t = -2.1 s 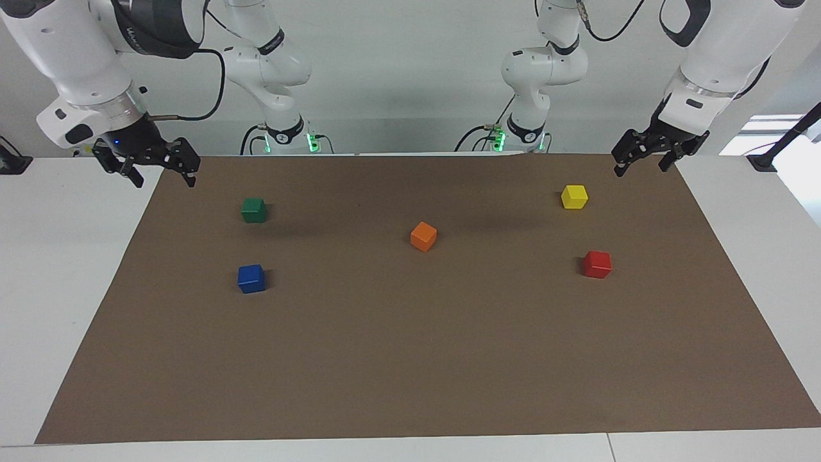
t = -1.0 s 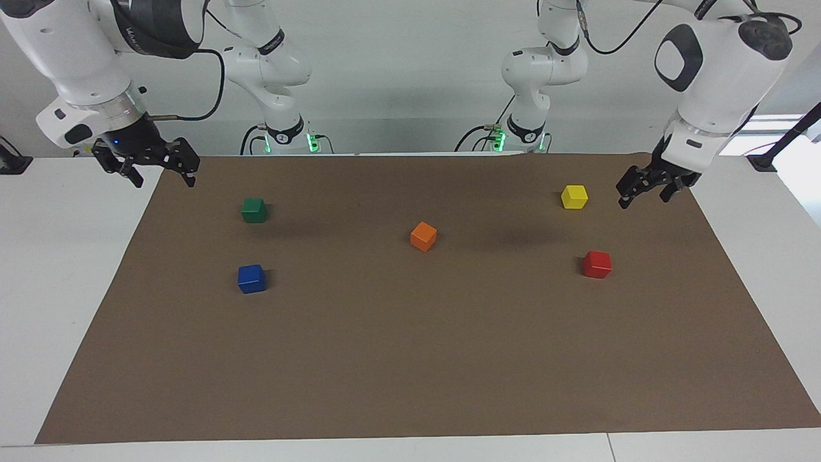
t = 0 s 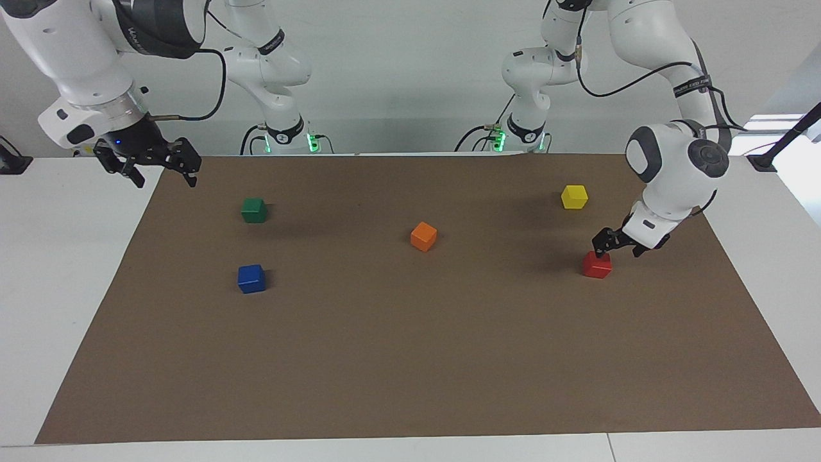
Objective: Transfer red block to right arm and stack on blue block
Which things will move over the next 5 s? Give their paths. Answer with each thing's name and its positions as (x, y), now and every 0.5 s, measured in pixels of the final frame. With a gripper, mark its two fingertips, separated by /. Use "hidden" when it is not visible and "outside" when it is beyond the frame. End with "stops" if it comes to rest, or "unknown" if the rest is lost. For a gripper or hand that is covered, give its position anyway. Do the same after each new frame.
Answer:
red block: (597, 264) (597, 264) (597, 264) (597, 265) (598, 267) (579, 249) (514, 214) (466, 206) (425, 206) (392, 200) (369, 202)
robot's left gripper: (596, 260)/(631, 259) (591, 265)/(625, 267) (586, 267)/(617, 269) (586, 268)/(611, 269) (588, 271)/(607, 269) (570, 253)/(584, 246) (515, 214)/(520, 203) (457, 216)/(456, 203) (430, 219)/(424, 201) (394, 214)/(388, 195) (372, 218)/(367, 199)
robot's right gripper: (143, 183)/(192, 183) (148, 185)/(196, 184) (148, 184)/(196, 184) (150, 185)/(197, 184) (150, 184)/(197, 184) (167, 187)/(211, 184) (222, 189)/(253, 172) (261, 196)/(267, 166) (292, 200)/(284, 170) (308, 215)/(292, 187) (326, 213)/(309, 185)

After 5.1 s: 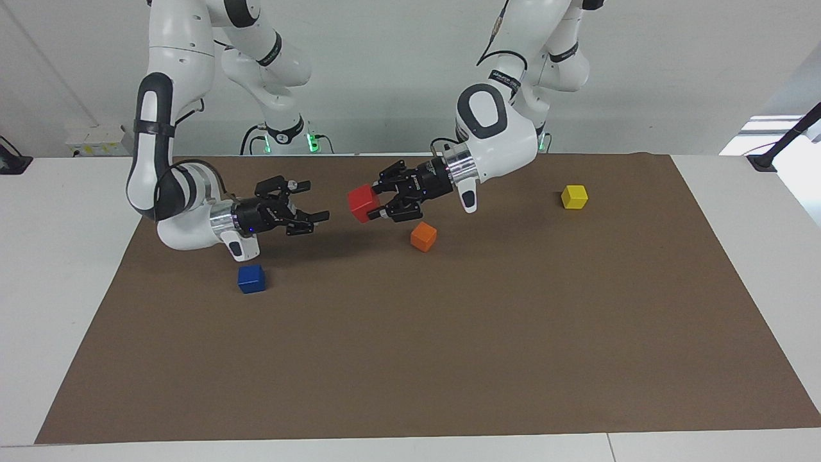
red block: (364, 203) (358, 198) (356, 197) (355, 196) (355, 197) (355, 199) (355, 200) (356, 201) (355, 208) (343, 216) (314, 218)
robot's left gripper: (369, 216)/(364, 197) (361, 210)/(357, 192) (359, 209)/(356, 192) (358, 208)/(355, 191) (357, 208)/(354, 191) (359, 211)/(355, 194) (359, 211)/(355, 194) (366, 216)/(360, 188) (408, 225)/(403, 202) (486, 211)/(494, 201) (563, 217)/(590, 218)
robot's right gripper: (328, 214)/(311, 186) (334, 219)/(316, 194) (348, 216)/(330, 191) (358, 216)/(340, 191) (363, 215)/(347, 192) (367, 210)/(356, 196) (367, 211)/(356, 196) (368, 214)/(357, 200) (367, 216)/(358, 202) (351, 232)/(346, 220) (315, 230)/(323, 224)

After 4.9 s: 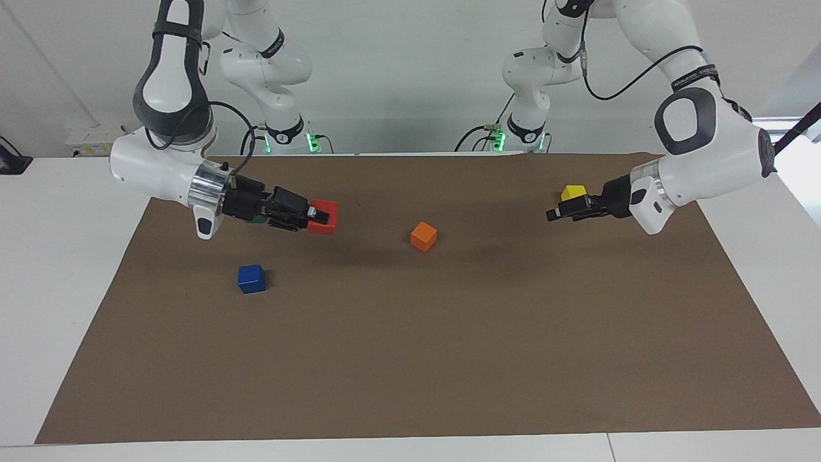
red block: (322, 217) (284, 224) (230, 229) (218, 259) (232, 276) (241, 268) (239, 264) (235, 268) stops
robot's left gripper: (548, 217)/(570, 217) (610, 196)/(647, 193) (624, 174)/(664, 169) (624, 168)/(665, 163) (614, 170)/(656, 166) (611, 168)/(652, 165) (615, 165)/(656, 162) (604, 179)/(644, 176) (598, 178)/(639, 175) (591, 189)/(634, 189) (584, 197)/(627, 198)
robot's right gripper: (324, 228)/(329, 220) (277, 231)/(294, 229) (219, 231)/(243, 230) (206, 264)/(232, 263) (221, 281)/(245, 279) (231, 273)/(254, 272) (229, 268)/(251, 267) (226, 273)/(248, 273) stops

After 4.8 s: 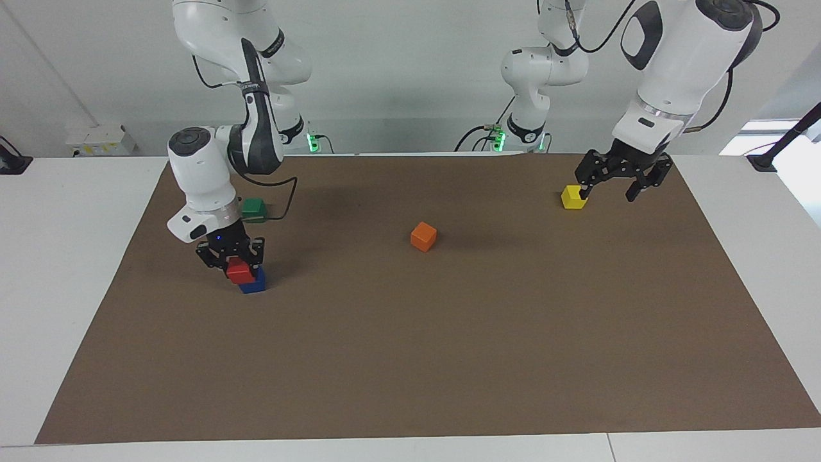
robot's left gripper: (585, 196)/(628, 198) (582, 195)/(625, 197) (584, 196)/(627, 197) (579, 197)/(623, 199) (579, 197)/(622, 199) (582, 195)/(625, 197) (582, 196)/(625, 198) (583, 196)/(626, 198) (590, 185)/(632, 187) (598, 178)/(640, 178) (599, 178)/(640, 178)

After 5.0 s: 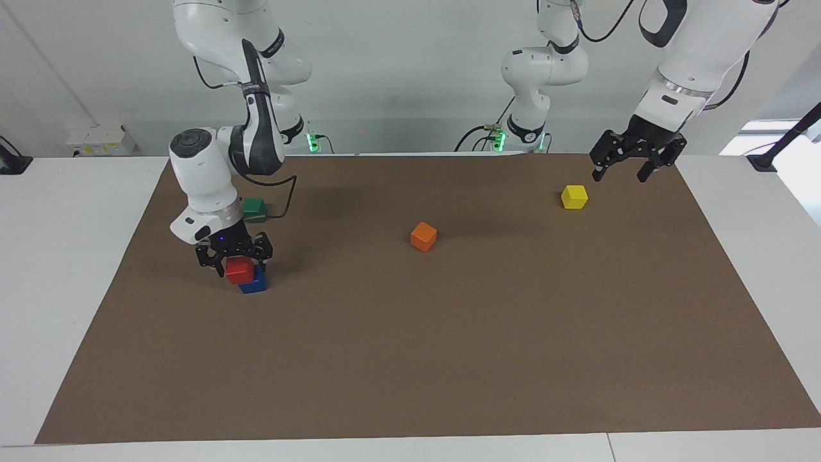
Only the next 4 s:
robot's right gripper: (223, 274)/(261, 269) (223, 274)/(261, 269) (219, 269)/(258, 264) (212, 257)/(253, 252) (203, 221)/(246, 216) (192, 165)/(236, 161) (179, 159)/(224, 156) (170, 158)/(216, 157) (168, 159)/(214, 158)

